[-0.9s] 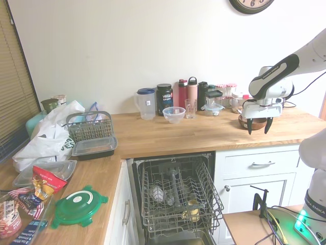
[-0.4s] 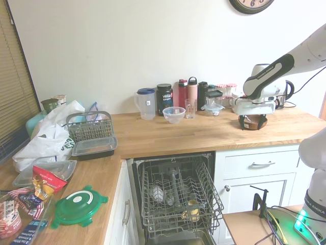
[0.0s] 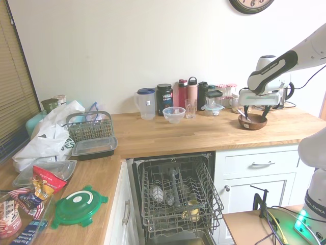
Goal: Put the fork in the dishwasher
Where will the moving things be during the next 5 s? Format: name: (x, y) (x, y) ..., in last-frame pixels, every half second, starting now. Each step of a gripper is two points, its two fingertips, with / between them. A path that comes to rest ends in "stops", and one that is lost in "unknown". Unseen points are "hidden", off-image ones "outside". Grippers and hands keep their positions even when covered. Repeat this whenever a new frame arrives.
silver fork: (245, 116) (245, 116) (245, 116) (246, 117) (248, 117) (254, 117) (262, 112) (261, 105) hidden hidden hidden
robot gripper: (247, 119)/(262, 120) (243, 116)/(257, 117) (241, 119)/(255, 120) (243, 119)/(251, 120) (246, 119)/(251, 120) (253, 118)/(256, 118) (262, 112)/(264, 112) (261, 103)/(263, 103) (237, 111)/(239, 111) (208, 130)/(210, 130) (191, 165)/(193, 165)

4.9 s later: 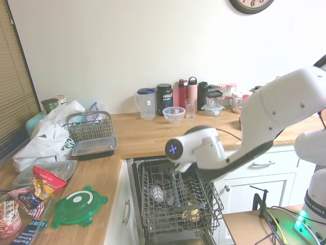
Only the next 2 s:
robot gripper: (192, 163)/(194, 163) (187, 181)/(189, 181) (184, 181)/(188, 181) (182, 179)/(187, 180) (180, 178)/(186, 180)

